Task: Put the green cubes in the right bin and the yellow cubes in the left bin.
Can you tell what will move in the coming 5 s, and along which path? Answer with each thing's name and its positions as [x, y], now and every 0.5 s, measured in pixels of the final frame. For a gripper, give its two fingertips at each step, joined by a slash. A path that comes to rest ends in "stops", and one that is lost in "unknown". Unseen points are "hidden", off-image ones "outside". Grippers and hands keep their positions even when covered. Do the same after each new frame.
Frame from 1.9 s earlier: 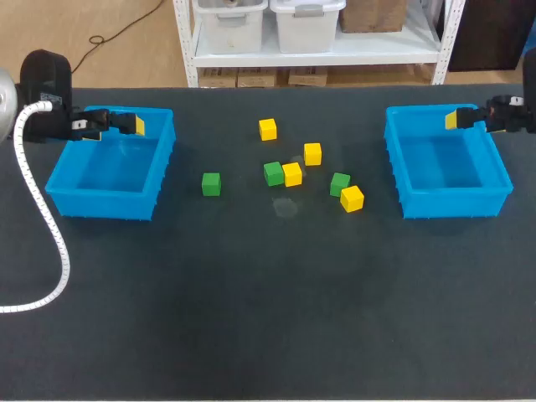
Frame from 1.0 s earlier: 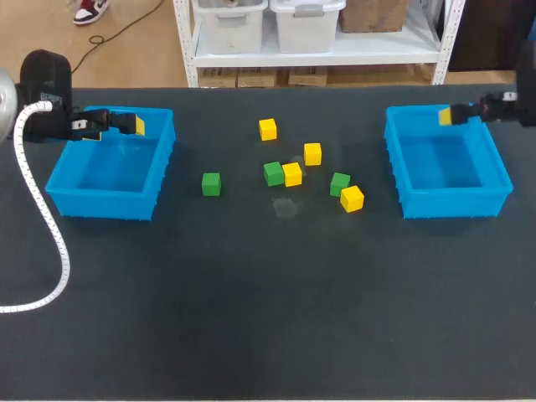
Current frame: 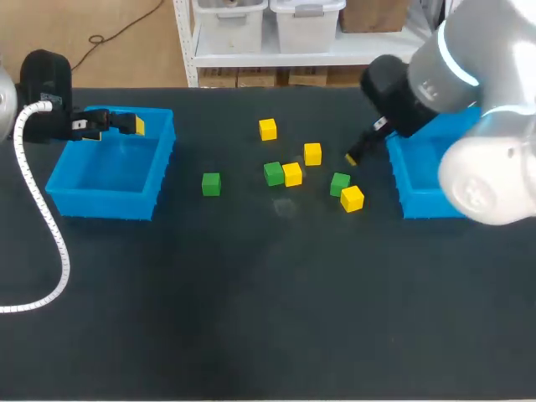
green cube: [340, 185] [340, 185] [340, 185] [340, 185] [341, 186] [337, 180] [368, 127] [414, 105] [428, 138] [412, 173] hidden
robot's right gripper: [353, 159]/[384, 132] [336, 182]/[366, 154] [330, 195]/[360, 167] [326, 197]/[356, 171] [326, 193]/[349, 174] [328, 186]/[340, 176] [337, 125]/[350, 115] [427, 98]/[445, 93] [421, 109]/[448, 102] [367, 109]/[412, 88] [282, 140]/[318, 110]

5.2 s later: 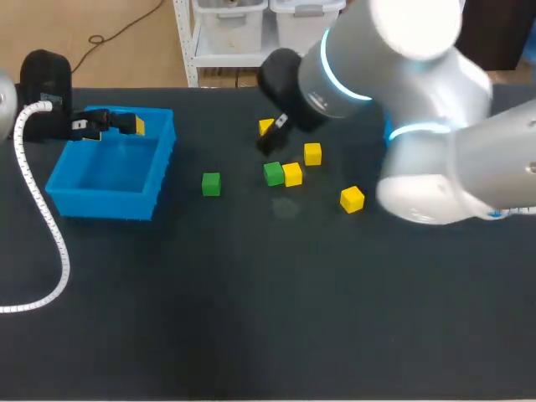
green cube: [211, 184] [211, 184] [211, 184] [211, 184] [211, 184] [211, 184] [211, 184] [211, 184] [218, 182] [238, 122] [331, 110]
robot's right gripper: [264, 145]/[294, 111] [238, 174]/[256, 135] [219, 191]/[234, 155] [209, 202]/[222, 164] [203, 204]/[217, 165] [203, 197]/[218, 158] [208, 201]/[223, 162] [204, 200]/[219, 162] [210, 182]/[216, 169] [228, 121]/[238, 109] [335, 77]/[350, 70]

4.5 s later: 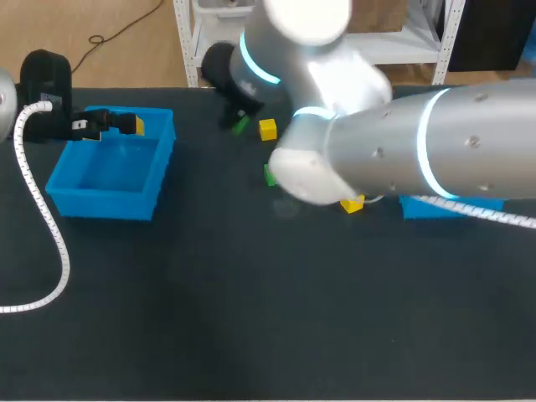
green cube: [238, 122] [331, 110] [425, 97] [435, 131] [403, 148] hidden hidden hidden [403, 148] hidden hidden
robot's right gripper: [228, 121]/[238, 109] [335, 77]/[350, 70] [415, 97]/[432, 94] [425, 129]/[443, 125] [383, 99]/[431, 85] [309, 97]/[347, 66] [281, 137]/[299, 96] [287, 157]/[284, 115] [281, 170]/[268, 135] [278, 177]/[267, 145] [278, 183]/[268, 151]

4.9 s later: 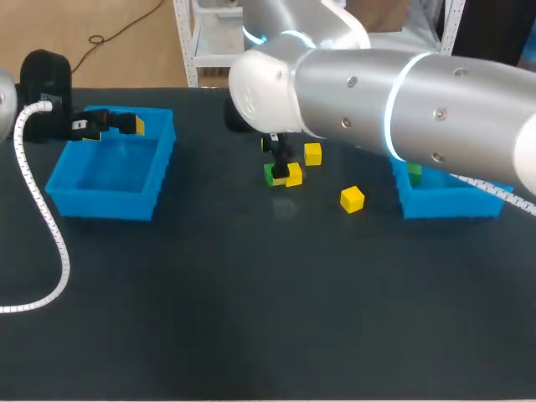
green cube: [274, 173] [274, 174] [274, 175] [271, 163] [288, 111] [352, 97] [419, 120] [437, 138] [443, 152] [447, 163] [447, 163]
robot's left gripper: [100, 136]/[140, 131] [100, 136]/[140, 131] [100, 136]/[140, 131] [100, 136]/[140, 131] [100, 136]/[140, 131] [100, 136]/[140, 131] [100, 136]/[140, 131] [100, 136]/[140, 131] [100, 136]/[140, 131] [103, 129]/[144, 131] [175, 106]/[215, 124]
robot's right gripper: [278, 181]/[268, 150] [279, 189]/[270, 157] [274, 185]/[270, 164] [270, 169]/[268, 157] [280, 110]/[284, 97] [350, 95]/[360, 85] [417, 115]/[430, 110] [424, 141]/[446, 134] [414, 139]/[454, 128] stops

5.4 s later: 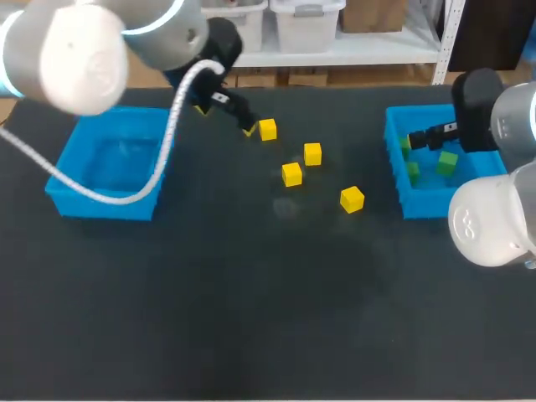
yellow cube: [292, 174] [292, 174] [292, 174] [292, 174] [271, 147] [249, 120] [184, 117] [90, 130] [134, 161] [146, 166] [147, 166]
robot's left gripper: [207, 112]/[246, 131] [245, 131]/[279, 153] [269, 159]/[299, 184] [272, 164]/[303, 190] [283, 173]/[301, 187] [273, 140]/[286, 149] [153, 94]/[170, 101] [81, 135]/[100, 139] [93, 128]/[129, 134] [170, 102]/[211, 120] [223, 100]/[262, 121]

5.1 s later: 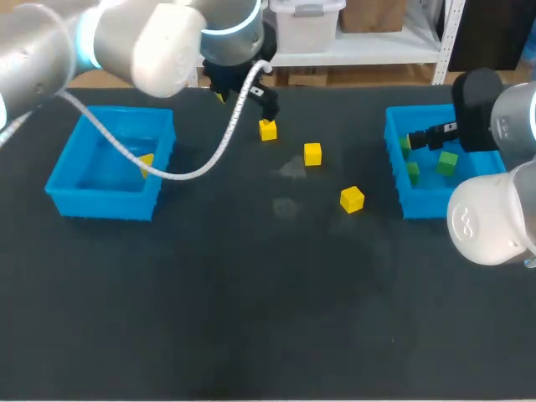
yellow cube: [268, 129] [268, 129] [268, 129] [268, 129] [268, 129] [268, 129] [263, 125] [226, 96] [157, 82] [126, 108] [120, 121]
robot's left gripper: [226, 100]/[264, 121] [241, 98]/[279, 117] [242, 94]/[281, 109] [237, 113]/[277, 123] [242, 118]/[282, 124] [249, 122]/[287, 131] [261, 127]/[274, 130] [217, 87]/[231, 91] [141, 79]/[158, 82] [118, 107]/[135, 108] [111, 123]/[131, 124]

